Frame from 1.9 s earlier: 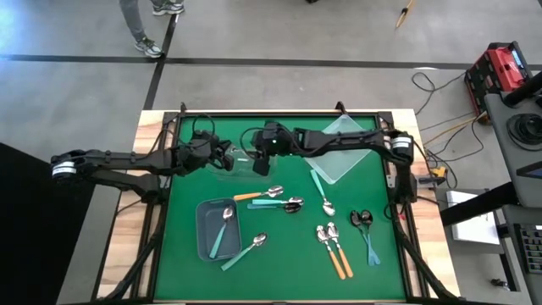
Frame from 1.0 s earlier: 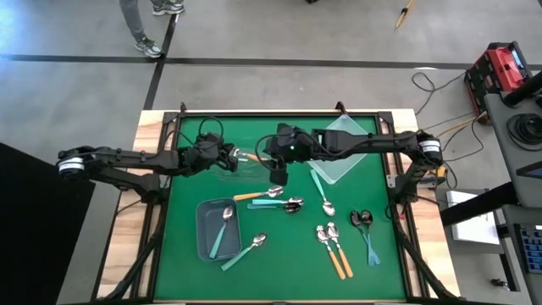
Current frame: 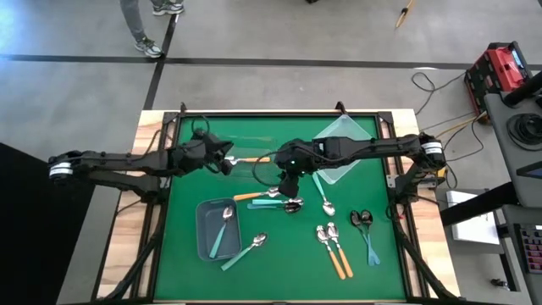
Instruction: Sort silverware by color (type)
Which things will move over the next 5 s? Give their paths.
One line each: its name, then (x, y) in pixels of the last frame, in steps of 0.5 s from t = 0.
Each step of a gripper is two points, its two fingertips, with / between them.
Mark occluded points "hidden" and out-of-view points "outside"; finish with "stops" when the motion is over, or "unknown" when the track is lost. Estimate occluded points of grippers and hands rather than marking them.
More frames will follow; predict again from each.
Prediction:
blue-handled dark spoon: (368, 238) (368, 238) (368, 238) (368, 238) (368, 238) (368, 238) (368, 238) (368, 238) (369, 236) (368, 233) (358, 223)
robot's left gripper: (232, 142)/(233, 143) (229, 130)/(229, 131) (230, 127)/(230, 128) (229, 125)/(230, 126) (229, 125)/(230, 126) (229, 125)/(230, 126) (229, 125)/(230, 126) (229, 125)/(230, 126) (229, 125)/(230, 126) (229, 124)/(229, 125) (233, 130)/(234, 132)
robot's right gripper: (279, 177)/(281, 170) (292, 191)/(294, 187) (311, 214)/(313, 212) (335, 226)/(338, 224) (356, 219)/(360, 218) (363, 228)/(370, 226) (368, 230)/(379, 227) (364, 228)/(373, 226) (366, 226)/(367, 226) (367, 225)/(367, 225) (353, 210)/(353, 210)

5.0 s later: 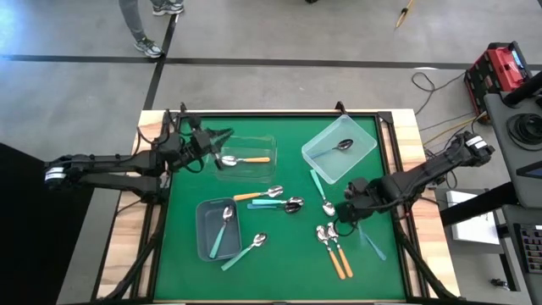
blue-handled dark spoon: (358, 223) (312, 206) (292, 206) (279, 206) (275, 208) (273, 209) (273, 210) (273, 210) (274, 201) (278, 190) (280, 186)
robot's left gripper: (233, 130)/(234, 132) (243, 160)/(242, 161) (249, 167)/(249, 169) (264, 181)/(258, 191) (270, 192)/(261, 203) (270, 197)/(262, 207) (270, 196)/(266, 202) (270, 197)/(270, 197) (279, 178)/(279, 178) (281, 169)/(281, 169) (282, 166)/(280, 171)
robot's right gripper: (353, 210)/(353, 210) (304, 202)/(304, 202) (290, 199)/(290, 199) (276, 217)/(275, 217) (272, 214)/(272, 213) (271, 209)/(271, 209) (271, 206)/(271, 206) (270, 204)/(269, 202) (271, 192)/(271, 183) (274, 175)/(275, 171) (275, 171)/(275, 170)

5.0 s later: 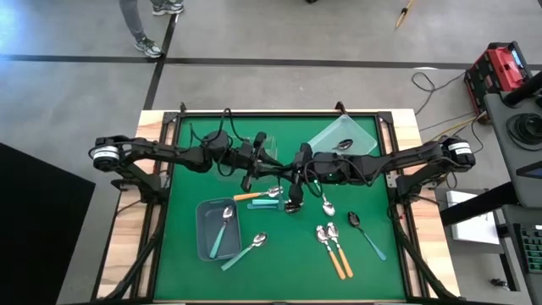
blue-handled dark spoon: (280, 186) (281, 169) (298, 134) (318, 131) (330, 138) (328, 140) (326, 141) (325, 142) stops
robot's left gripper: (282, 166)/(280, 171) (265, 156)/(262, 167) (230, 144)/(230, 155) (216, 138)/(218, 149) stops
robot's right gripper: (275, 171)/(275, 170) (279, 155)/(279, 155) (295, 116)/(295, 116) (323, 111)/(323, 111) (340, 121)/(340, 121) (341, 122)/(341, 122) (338, 124)/(338, 124) stops

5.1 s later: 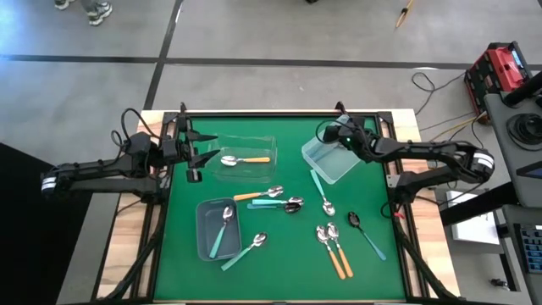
robot's left gripper: (217, 138)/(219, 149) (223, 139)/(224, 150) (243, 153)/(242, 163) (257, 166)/(257, 175) (266, 180)/(266, 189) (269, 192)/(269, 202) (265, 201)/(265, 210) (259, 203)/(259, 213) (256, 197)/(256, 207) (258, 193)/(259, 203) (258, 190)/(258, 199)
robot's right gripper: (335, 126)/(340, 126) (324, 128)/(327, 127) (312, 141)/(315, 139) (315, 156)/(317, 153) (314, 169)/(316, 166) (320, 186)/(322, 182) (323, 195)/(325, 192) (332, 205)/(334, 202) (344, 206)/(347, 203) (342, 207)/(344, 204) (337, 229)/(339, 226)

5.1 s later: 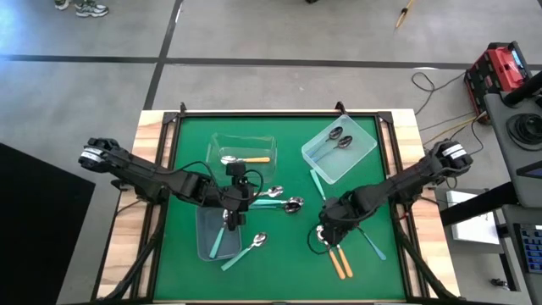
orange-handled silver spoon: (340, 249) (340, 249) (341, 249) (342, 248) (344, 246) (344, 245) (334, 233) (309, 206) (284, 179) (272, 164) (263, 152)
robot's left gripper: (258, 187)/(258, 197) (257, 174)/(258, 183) (256, 170)/(257, 179) (256, 170)/(257, 179) (256, 170)/(257, 179) (256, 170)/(257, 179) (259, 186)/(258, 195) (255, 182)/(254, 193) (232, 154)/(235, 165) (221, 141)/(225, 151) (217, 134)/(222, 144)
robot's right gripper: (339, 233)/(342, 230) (338, 248)/(343, 244) (337, 250)/(344, 245) (339, 247)/(342, 244) (339, 246)/(341, 245) (340, 242)/(341, 241) (339, 242)/(340, 241) (312, 220)/(313, 218) (279, 179)/(280, 178) (261, 145)/(262, 143) (247, 132)/(248, 130)

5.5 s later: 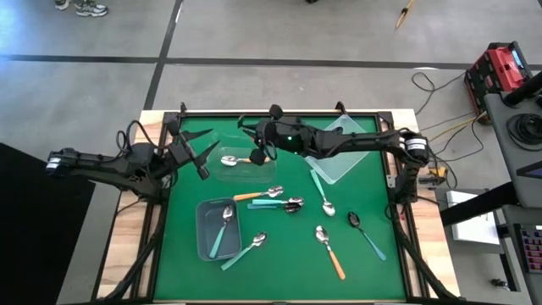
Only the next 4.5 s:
orange-handled silver spoon: (255, 141) (250, 147) (251, 150) (251, 155) stops
robot's left gripper: (213, 130)/(219, 140) (214, 131)/(220, 140) (214, 131)/(220, 140) (214, 130)/(220, 140) (214, 131)/(220, 140) (214, 131)/(220, 141) (215, 130)/(221, 139) (227, 149)/(231, 157) (230, 147)/(235, 153) (233, 149)/(238, 155)
robot's right gripper: (244, 129)/(245, 127) (238, 134)/(239, 133) (241, 139)/(241, 138) (235, 151)/(236, 149) (238, 156)/(238, 154) (243, 159)/(244, 158) stops

